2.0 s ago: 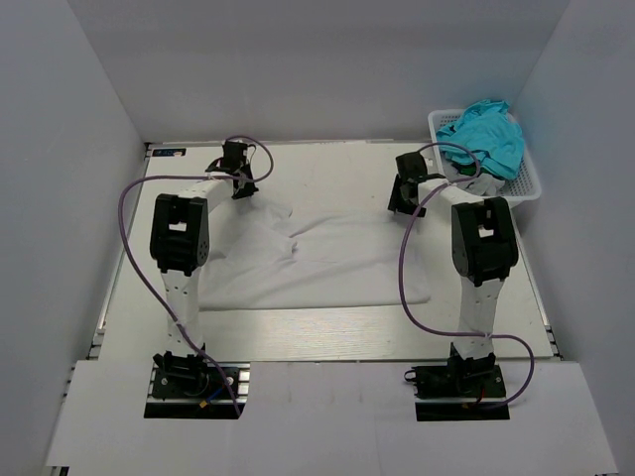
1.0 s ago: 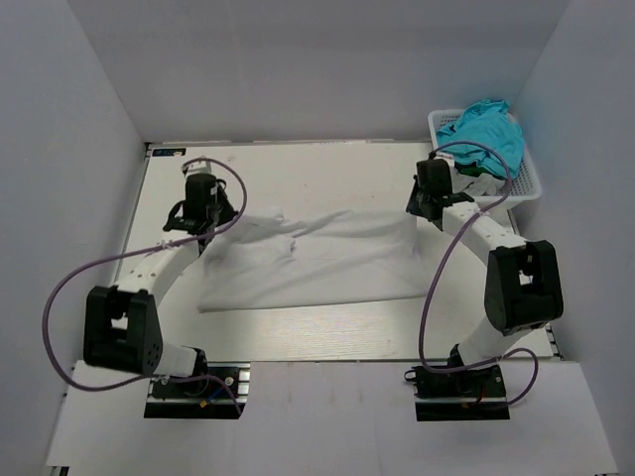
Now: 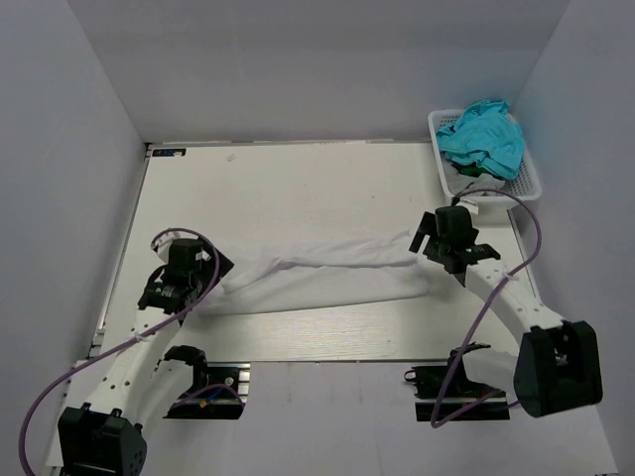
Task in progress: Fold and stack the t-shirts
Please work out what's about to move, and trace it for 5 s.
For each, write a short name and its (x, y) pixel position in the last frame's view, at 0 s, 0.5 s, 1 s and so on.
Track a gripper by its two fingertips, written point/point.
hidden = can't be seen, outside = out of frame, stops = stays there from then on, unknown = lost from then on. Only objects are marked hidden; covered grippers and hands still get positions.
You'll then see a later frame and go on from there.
white t-shirt: (310, 277) (310, 277) (310, 277) (315, 279) (318, 283) (319, 283) (319, 283) (319, 283) (323, 277) (333, 261) (325, 254)
robot's left gripper: (206, 284)/(228, 261) (251, 249)/(276, 236) (268, 260)/(296, 253) (284, 298)/(312, 296) (269, 259)/(301, 256) (294, 276)/(324, 274) (300, 281)/(331, 279) (257, 283)/(288, 271) (240, 295)/(265, 277) (268, 200)/(292, 188) (298, 164)/(322, 159)
robot's right gripper: (417, 244)/(447, 254) (375, 246)/(401, 250) (375, 257)/(401, 263) (380, 255)/(406, 261) (383, 254)/(409, 260) (383, 254)/(410, 260) (386, 255)/(413, 261) (392, 241)/(421, 245) (382, 254)/(410, 256) (353, 308)/(378, 300) (317, 325)/(333, 307)

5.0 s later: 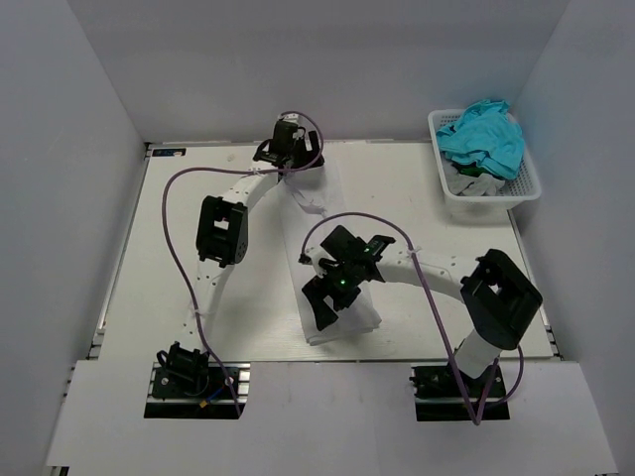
white t-shirt: (325, 254) (324, 250) (323, 250) (323, 250) (323, 249) (322, 242) (315, 218) (312, 212) stops
robot's left gripper: (298, 165)/(322, 160) (286, 165)/(313, 159) (284, 303)/(311, 296) (304, 346)/(327, 346) (312, 343)/(321, 343) (314, 325)/(314, 325) (302, 265)/(302, 265) (298, 229)/(298, 229) (289, 223)/(289, 223) (271, 204)/(298, 193) (253, 213)/(281, 200)
robot's right gripper: (318, 327)/(334, 309) (340, 287)/(367, 275) (378, 310)/(406, 307) (367, 324)/(390, 320) (364, 323)/(377, 321) (368, 316)/(368, 316) (350, 251)/(350, 251) (340, 225)/(340, 225) (339, 222)/(339, 222) (313, 190)/(331, 192) (329, 207)/(349, 209)

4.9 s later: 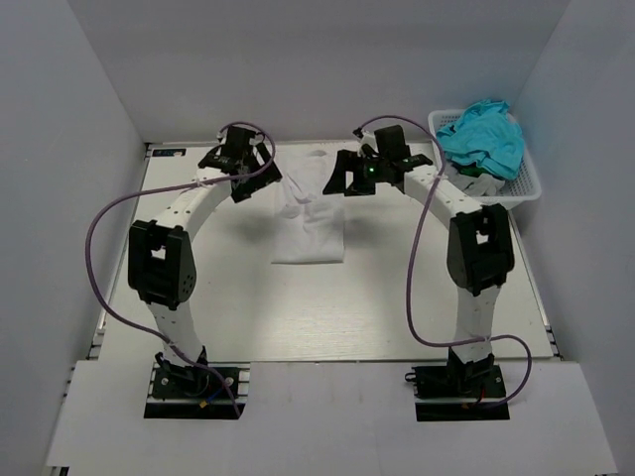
white t-shirt: (309, 208) (309, 208) (309, 210) (309, 218) (311, 233) (310, 233) (308, 233) (307, 227) (312, 213) stops
robot's left gripper: (251, 195)/(278, 180) (257, 268)/(284, 256) (275, 260)/(284, 256) (278, 267)/(278, 267) (272, 260)/(272, 260) (267, 236)/(267, 236) (270, 214)/(270, 214) (276, 197)/(276, 197) (279, 188)/(294, 180) (268, 200)/(293, 187) (240, 255)/(267, 240)
robot's right gripper: (323, 191)/(343, 193) (339, 254)/(360, 257) (332, 258)/(341, 260) (340, 268)/(340, 268) (347, 265)/(347, 265) (342, 244)/(342, 244) (342, 225)/(342, 225) (342, 208)/(342, 208) (344, 188)/(355, 194) (343, 186)/(363, 193) (309, 204)/(323, 209)

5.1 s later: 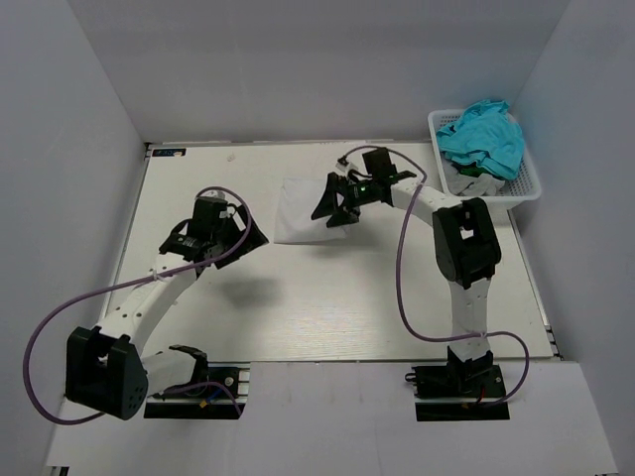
white t-shirt: (313, 211) (317, 212) (321, 209) (322, 209) (321, 207) (261, 202) (183, 188) (176, 183) stops
robot's left gripper: (239, 255)/(266, 240) (236, 256)/(263, 241) (257, 219)/(284, 210) (282, 217)/(298, 212) (292, 212)/(292, 212) (230, 202)/(230, 202) (159, 177)/(159, 177) (152, 178)/(156, 177) (141, 180)/(169, 169) (220, 238)/(250, 225) unknown
robot's right gripper: (312, 216)/(326, 223) (325, 226)/(338, 236) (334, 206)/(347, 205) (347, 220)/(362, 217) (351, 224)/(367, 222) (355, 228)/(374, 228) (355, 231)/(374, 231) (353, 223)/(373, 223) (354, 222)/(373, 222) (370, 247)/(392, 246) unknown

